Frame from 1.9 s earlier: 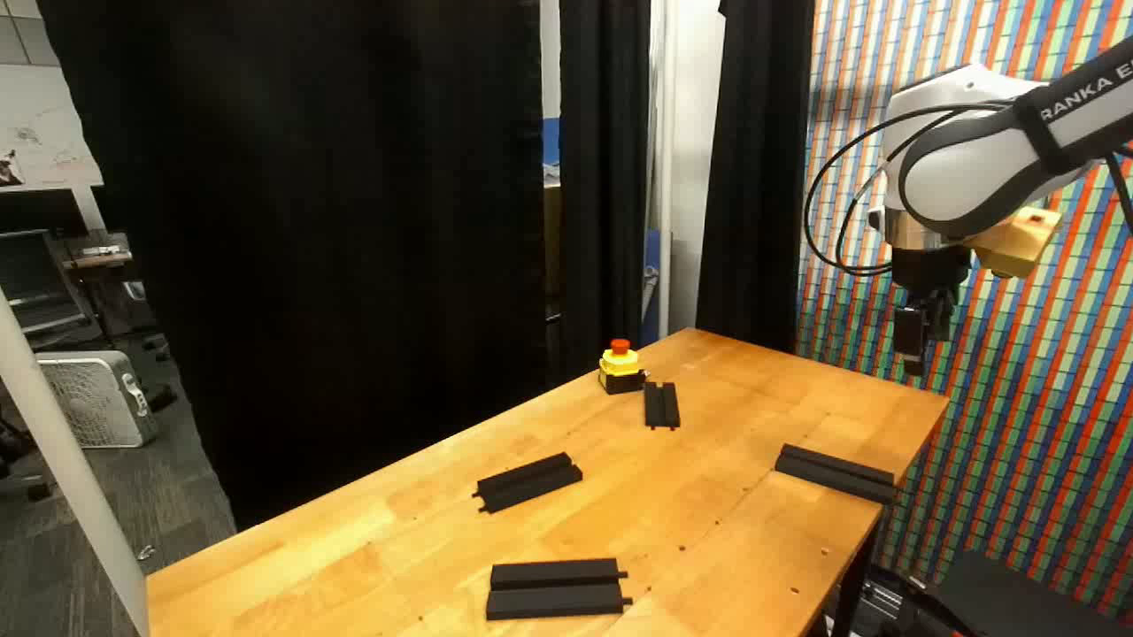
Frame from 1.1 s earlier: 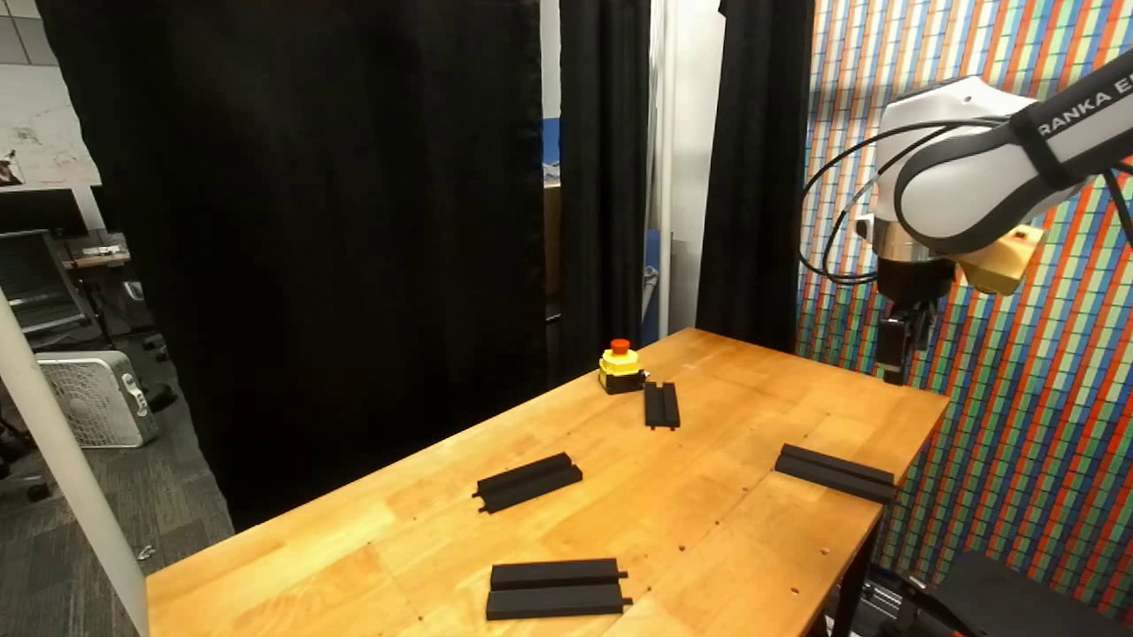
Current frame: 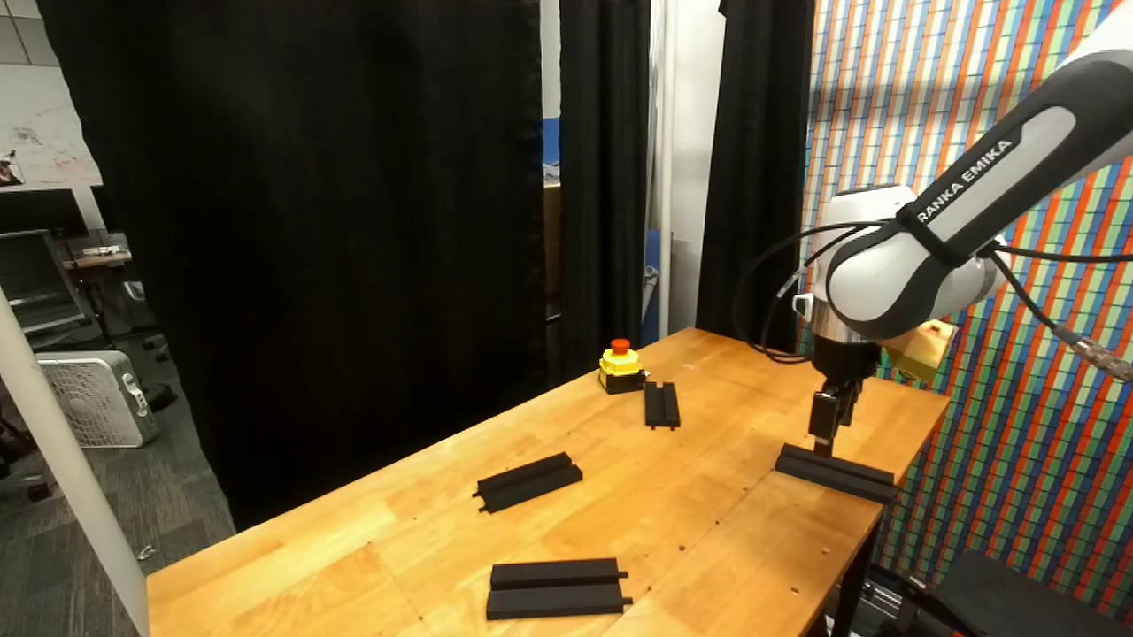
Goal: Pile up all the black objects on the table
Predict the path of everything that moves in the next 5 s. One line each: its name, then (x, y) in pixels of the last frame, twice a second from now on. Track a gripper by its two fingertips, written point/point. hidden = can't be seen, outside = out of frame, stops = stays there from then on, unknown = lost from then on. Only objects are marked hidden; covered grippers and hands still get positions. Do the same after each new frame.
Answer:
black grooved track piece: (836, 474) (836, 474) (836, 472) (832, 464) (830, 464) (830, 462) (819, 465) (791, 473) (763, 481) (710, 498) (699, 499)
gripper: (841, 423)/(824, 453) (845, 454)/(834, 484) (845, 463)/(837, 495) (842, 453)/(838, 487) (840, 448)/(839, 483) (846, 445)/(843, 479) (849, 456)/(844, 485) (837, 460)/(831, 484) (783, 475)/(773, 499) (732, 496)/(713, 515) (724, 495)/(693, 514)

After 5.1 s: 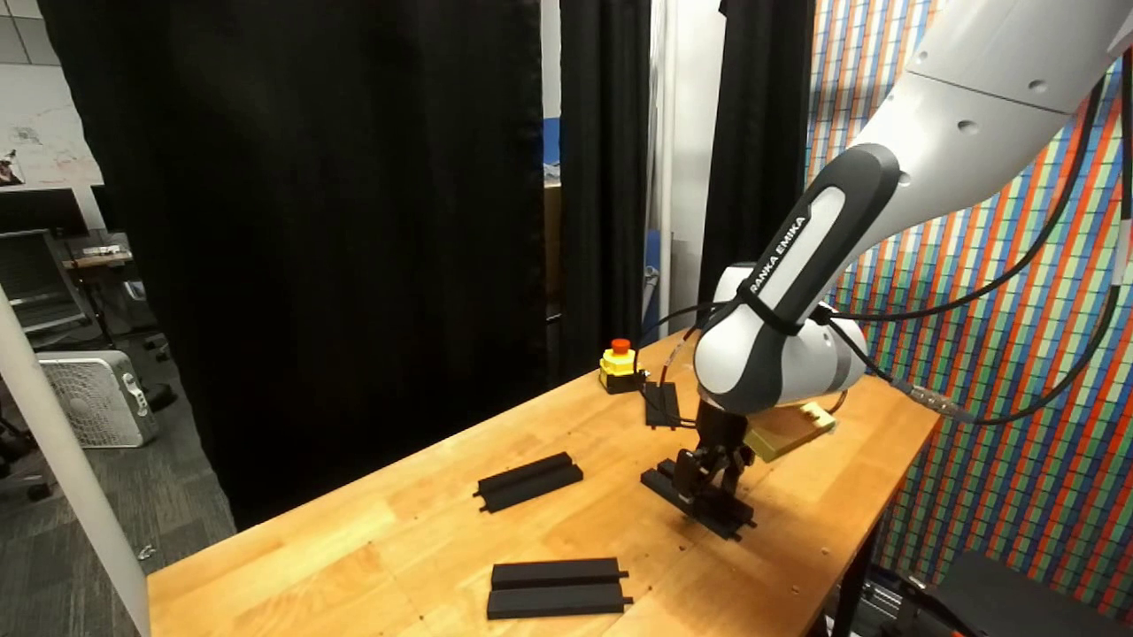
black grooved track piece: (662, 405) (662, 405) (662, 405) (662, 405) (662, 405) (662, 405) (664, 405) (667, 406) (683, 423) (693, 453) (705, 480)
gripper: (725, 493)/(690, 513) (717, 437)/(672, 455) (699, 390)/(654, 402) (699, 398)/(655, 404) (685, 396)/(643, 400) (685, 402)/(643, 406) (679, 404)/(648, 406) (682, 403)/(650, 406) (699, 419)/(665, 426) (708, 443)/(674, 457) (713, 466)/(680, 484)

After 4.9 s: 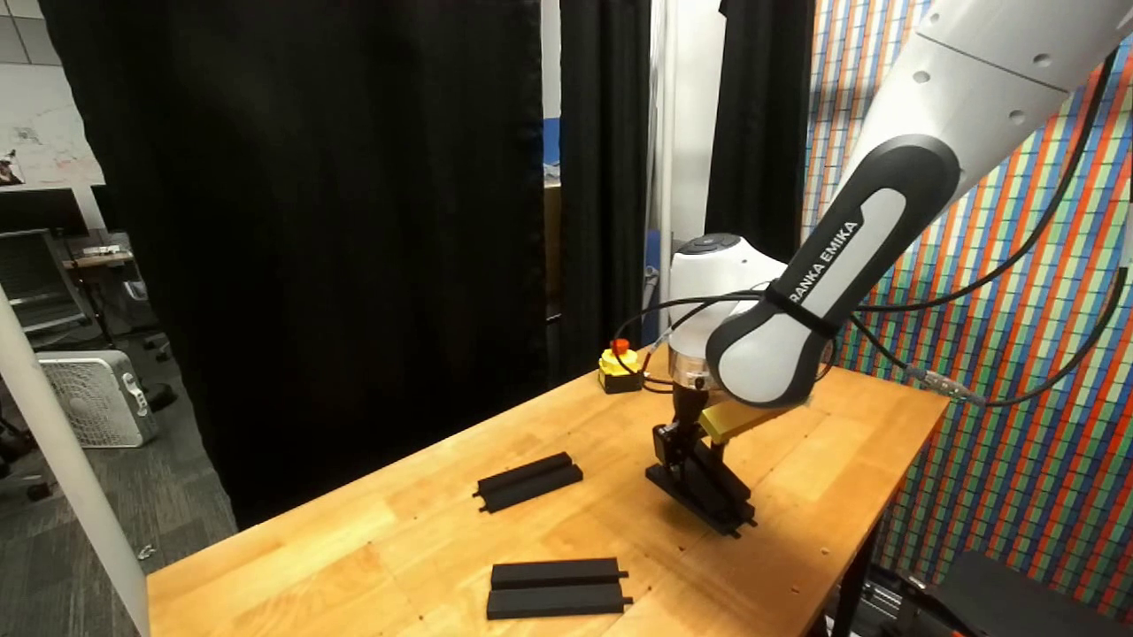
gripper: (714, 459)/(680, 477) (713, 469)/(680, 487) (718, 466)/(686, 485) (716, 469)/(687, 488) (716, 473)/(689, 493) (711, 471)/(684, 492) (710, 473)/(683, 494) (715, 464)/(679, 492) (691, 429)/(660, 462) (628, 415)/(592, 447) (566, 424)/(525, 454)

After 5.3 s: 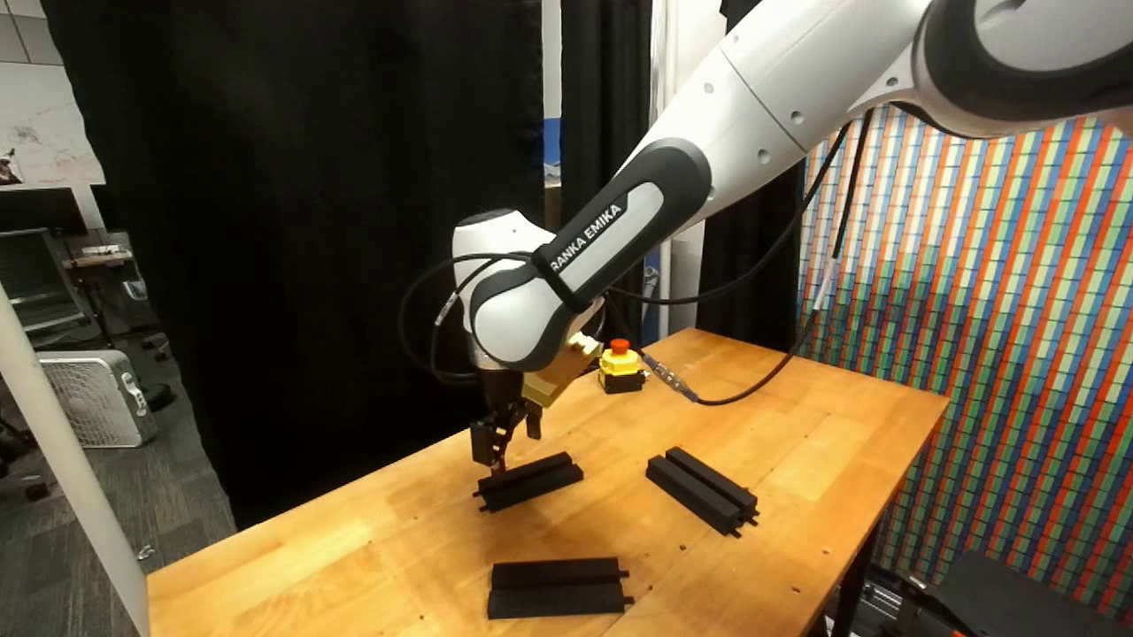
gripper: (535, 437)/(503, 474) (529, 428)/(520, 467) (522, 429)/(533, 465) (519, 438)/(535, 472) (516, 443)/(533, 478) (521, 450)/(538, 484) (528, 458)/(544, 492) (534, 457)/(550, 491) (538, 461)/(551, 490) (540, 462)/(549, 486) (554, 453)/(551, 479)

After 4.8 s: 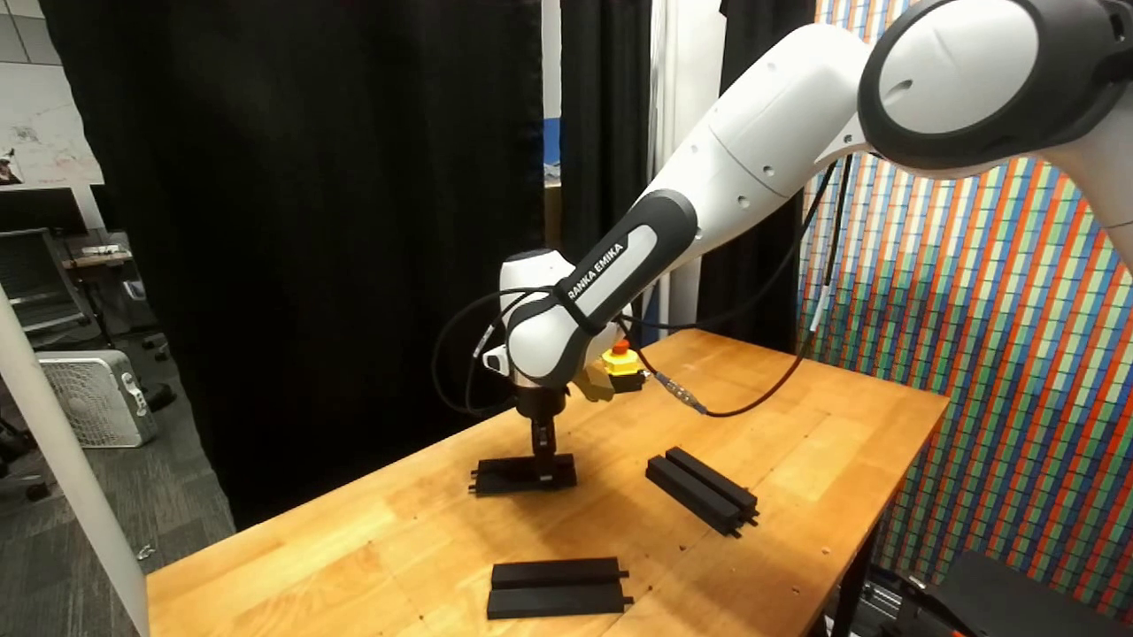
black grooved track piece: (526, 474) (573, 458) (620, 441) (658, 435) (679, 451) (700, 466) (701, 472) (701, 476) stops
gripper: (547, 461)/(549, 487) (573, 435)/(565, 461) (642, 423)/(625, 448) (693, 438)/(667, 460) (716, 457)/(686, 479) (730, 467)/(698, 488) (731, 473)/(699, 493) (731, 477)/(700, 498) (731, 479)/(700, 499) (732, 477)/(701, 497) (738, 470)/(697, 498)

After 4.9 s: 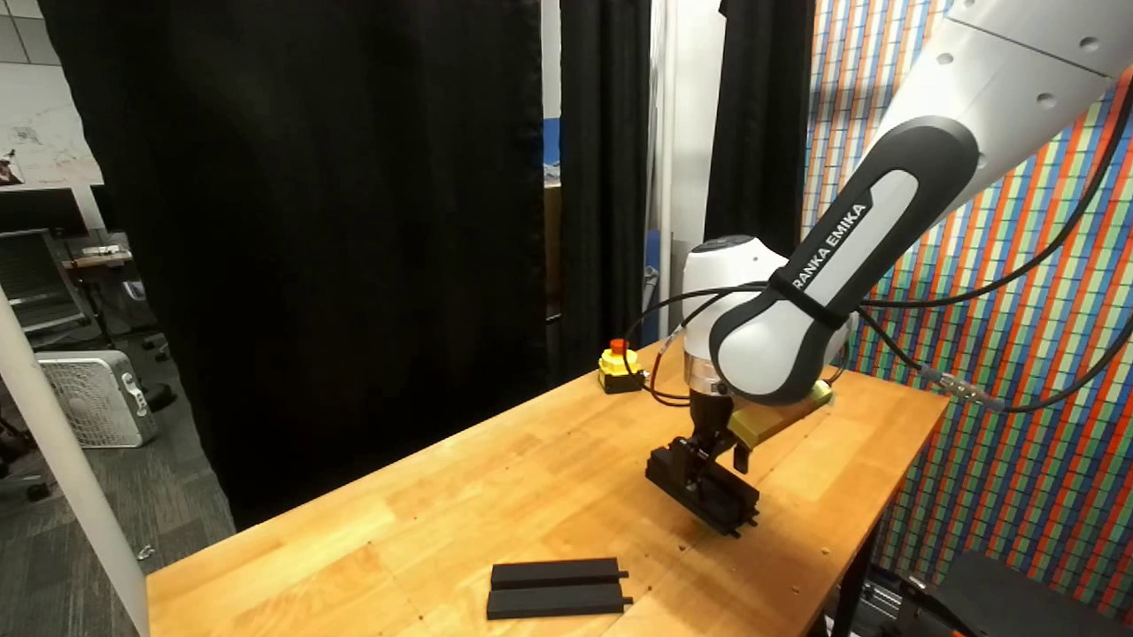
gripper: (738, 471)/(697, 498) (723, 452)/(688, 487) (666, 459)/(644, 511) (608, 485)/(606, 546) (580, 493)/(583, 553) (561, 517)/(560, 581) (558, 542)/(554, 608) (561, 550)/(552, 617) (564, 552)/(554, 617) (567, 552)/(556, 614) (562, 560)/(553, 606)

